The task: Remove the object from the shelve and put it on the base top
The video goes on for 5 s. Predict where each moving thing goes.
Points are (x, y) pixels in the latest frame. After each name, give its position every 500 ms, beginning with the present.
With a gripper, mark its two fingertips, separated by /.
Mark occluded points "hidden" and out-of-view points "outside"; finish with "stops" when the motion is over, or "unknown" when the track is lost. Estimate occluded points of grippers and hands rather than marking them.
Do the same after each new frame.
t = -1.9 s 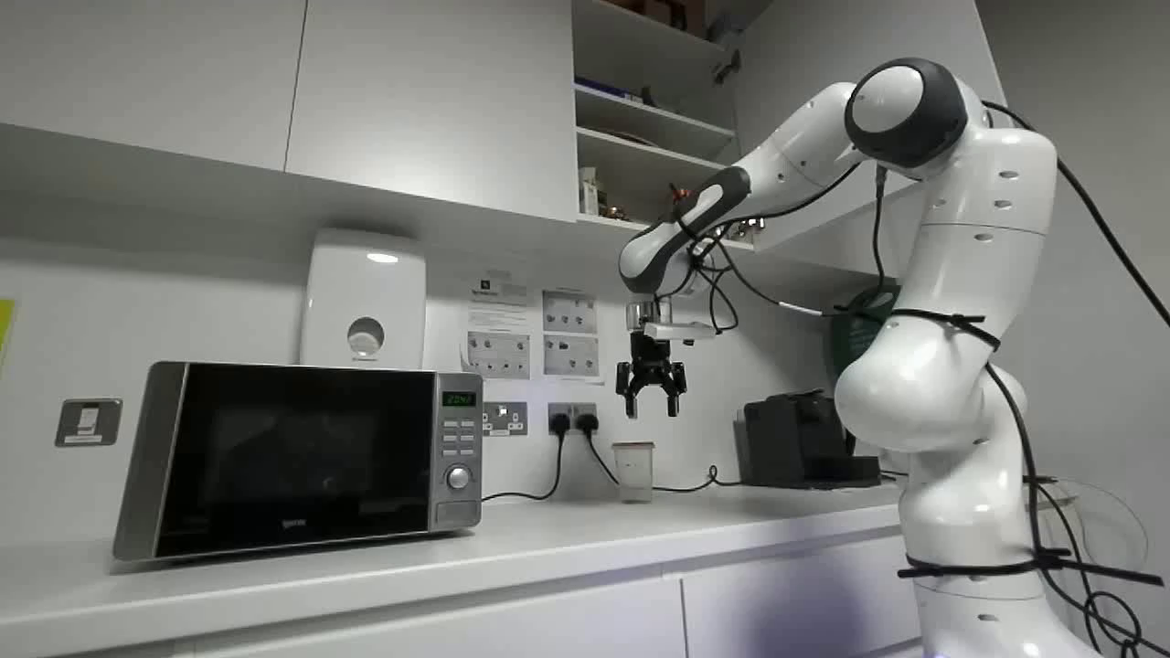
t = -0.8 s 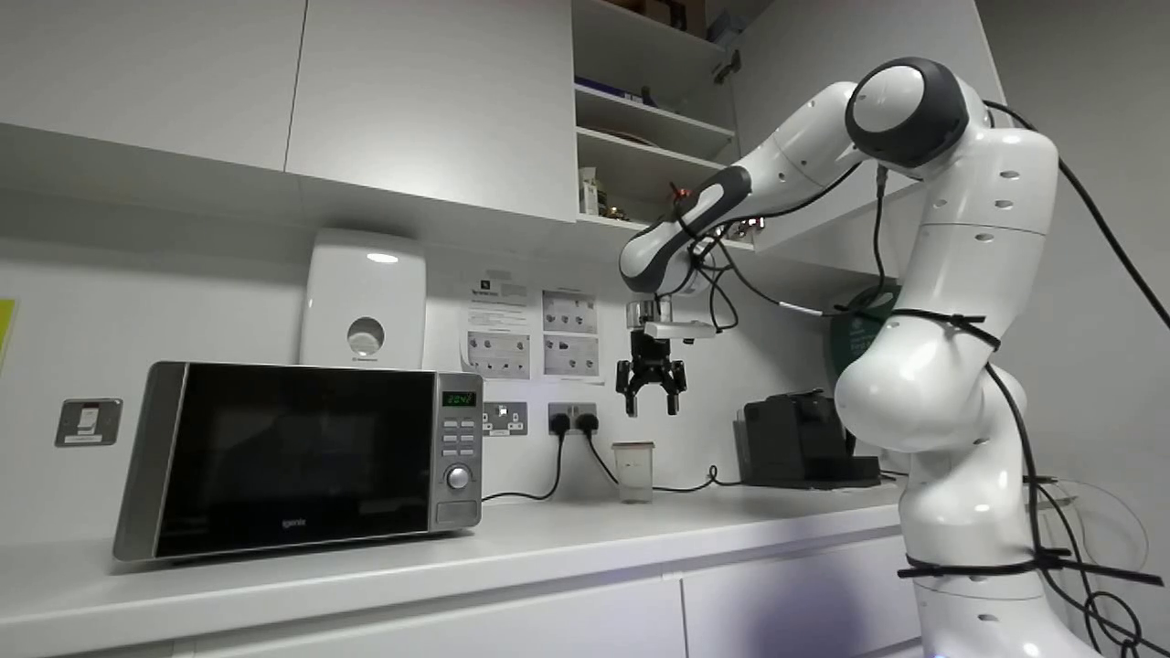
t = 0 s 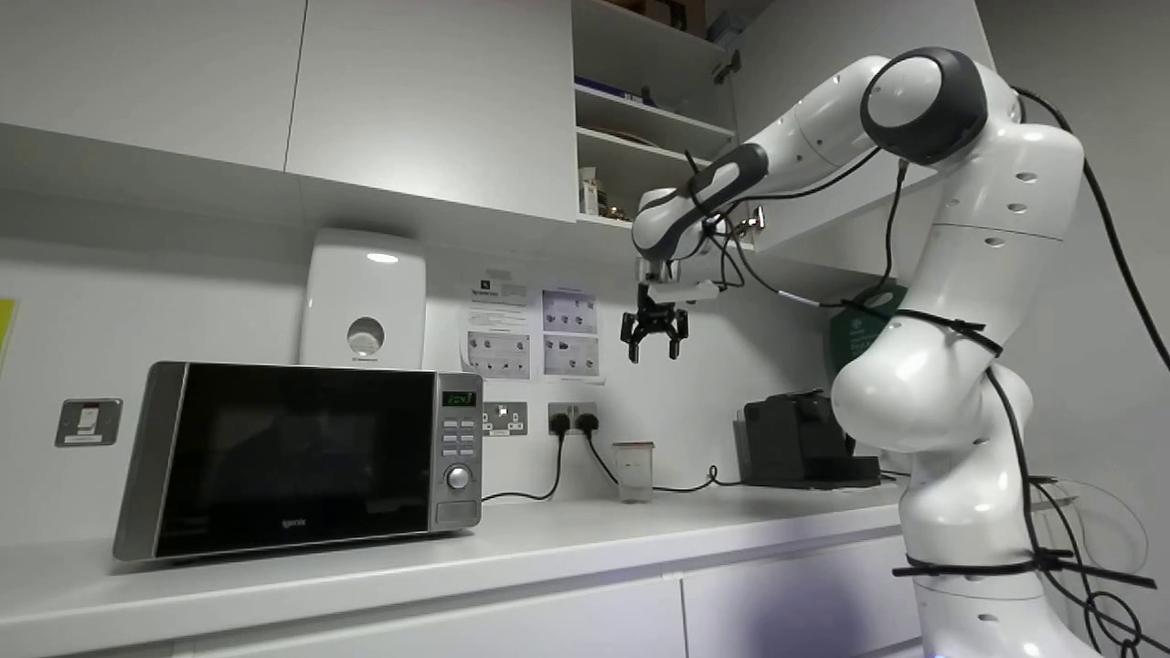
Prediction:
gripper: (671, 358)/(636, 362) (672, 323)/(637, 327) (677, 292)/(642, 295) (684, 270)/(649, 271) (689, 253)/(654, 253) (688, 254)/(653, 255) (692, 246)/(657, 247) (695, 226)/(662, 228) (692, 213)/(660, 215) (694, 203)/(662, 205) (695, 214)/(663, 217)

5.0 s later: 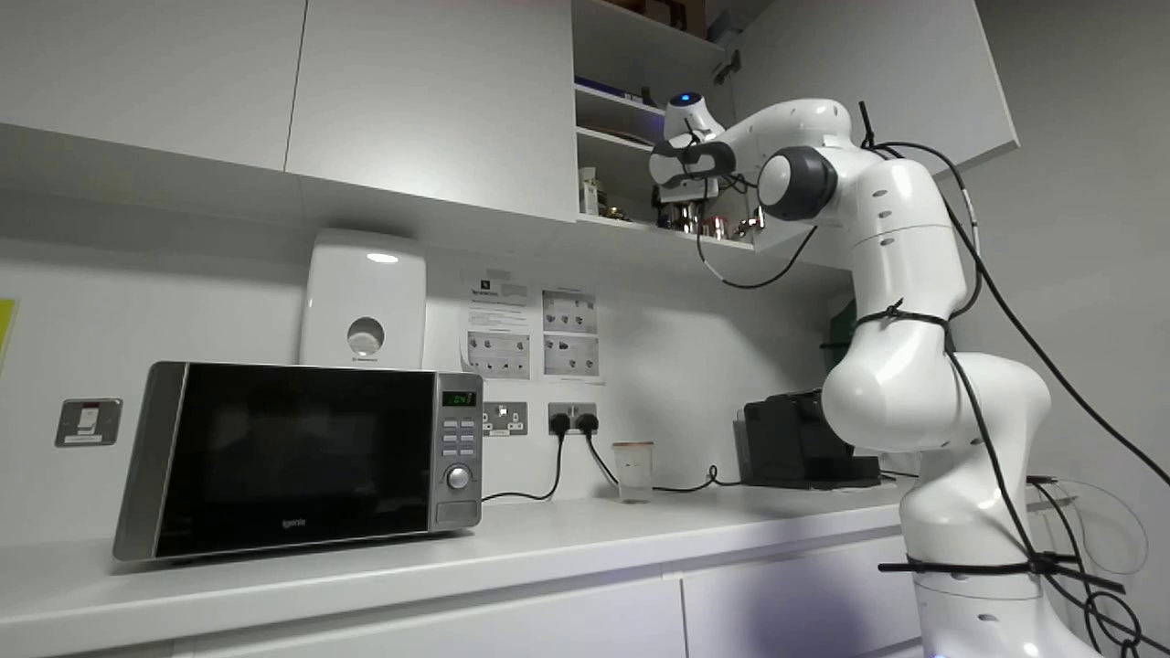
shiny metal cup: (686, 214) (686, 214) (686, 214) (686, 214) (686, 214) (686, 212) (688, 209) (693, 206) (698, 203) (703, 223) (708, 244)
gripper: (695, 214)/(663, 217) (697, 214)/(666, 218) (701, 216)/(670, 220) (697, 219)/(673, 222) (697, 218)/(674, 221) (696, 213)/(673, 216) (698, 210)/(674, 213) (703, 206)/(678, 209) (713, 199)/(687, 202) (721, 205)/(694, 209) (722, 243)/(694, 248)

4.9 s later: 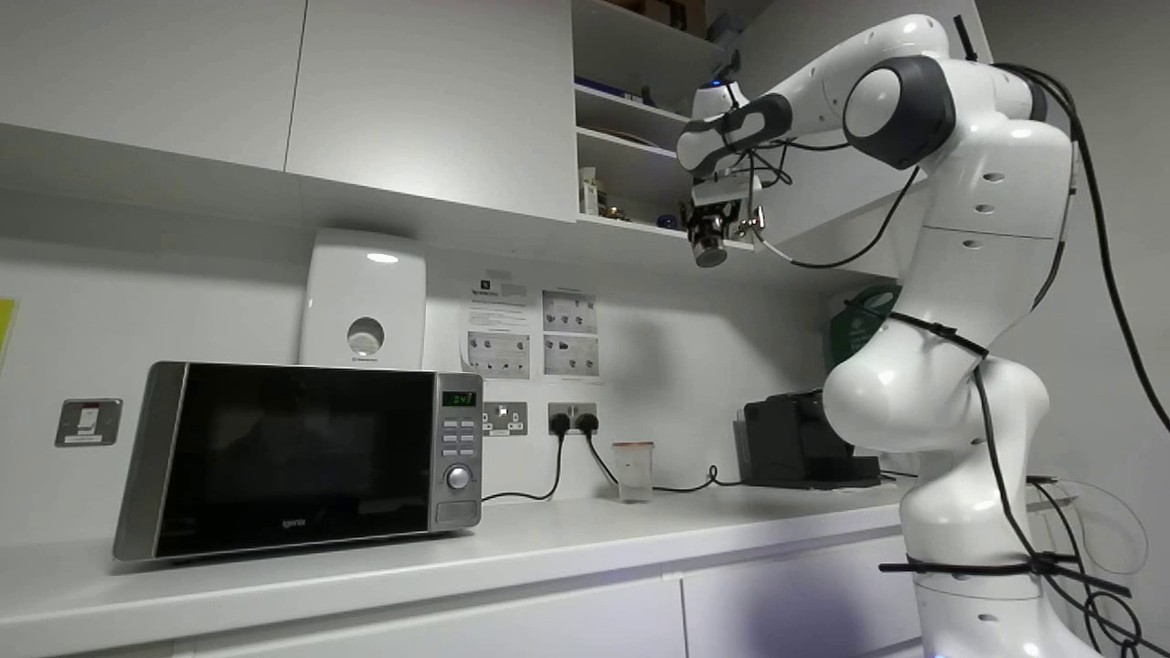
shiny metal cup: (707, 241) (708, 261) (708, 278) (702, 278) (687, 230) (694, 249) (696, 264) (697, 272) (697, 272) (698, 278) (706, 310)
gripper: (722, 238)/(694, 242) (724, 264)/(696, 268) (724, 279)/(696, 282) (717, 279)/(689, 279) (703, 230)/(675, 229) (710, 249)/(681, 248) (711, 266)/(682, 266) (712, 270)/(683, 271) (712, 271)/(683, 272) (712, 273)/(683, 274) (719, 306)/(690, 308)

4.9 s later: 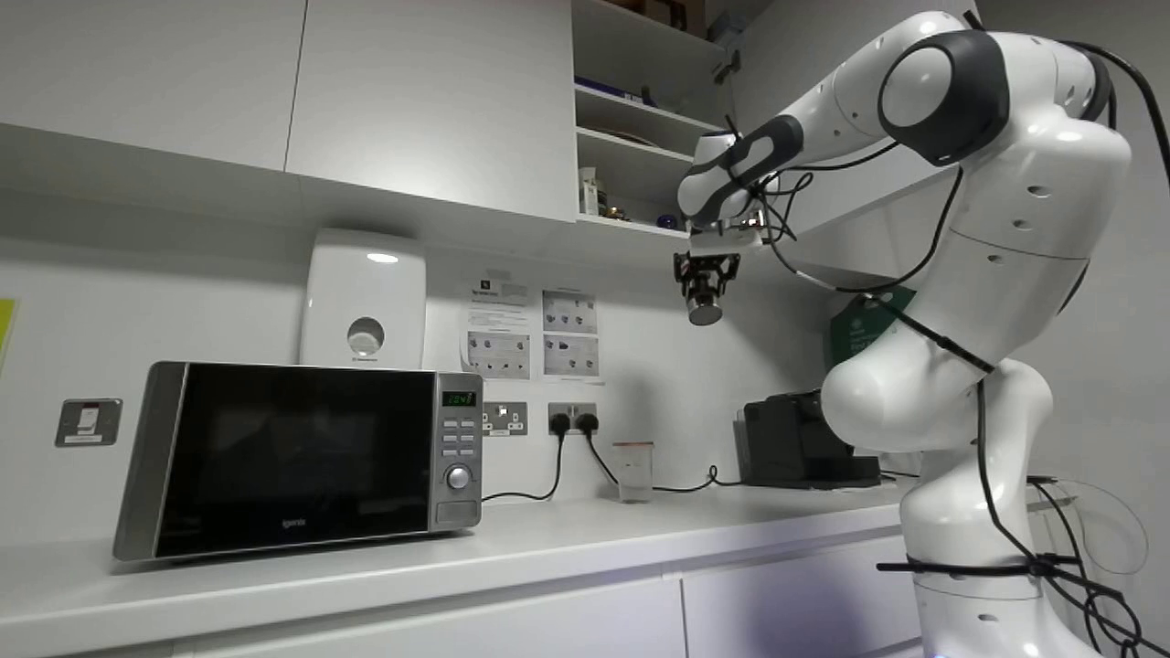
shiny metal cup: (704, 300) (712, 339) (709, 363) (705, 386) (705, 396) (706, 402) (704, 418) (702, 435) (704, 450) (714, 465) (714, 463)
gripper: (717, 296)/(688, 297) (726, 334)/(696, 337) (725, 362)/(696, 367) (720, 382)/(690, 385) (718, 393)/(688, 396) (719, 395)/(689, 398) (723, 407)/(693, 410) (718, 431)/(688, 432) (714, 442)/(685, 443) (731, 455)/(702, 458) (723, 470)/(694, 474)

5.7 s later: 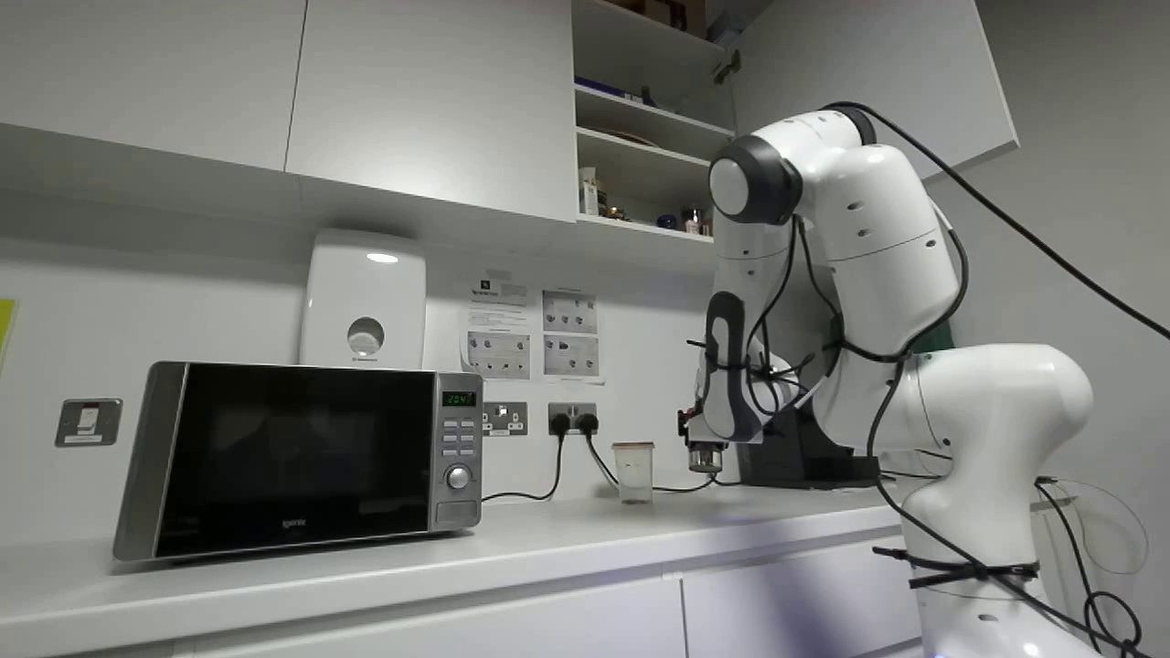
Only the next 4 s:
shiny metal cup: (706, 450) (706, 458) (710, 472) (714, 481) stops
gripper: (717, 446)/(688, 444) (717, 453)/(687, 453) (725, 467)/(695, 469) (726, 473)/(695, 476) (727, 477)/(697, 480) (734, 483)/(700, 486) (753, 502)/(712, 509) (747, 495)/(705, 501) (743, 476)/(699, 483)

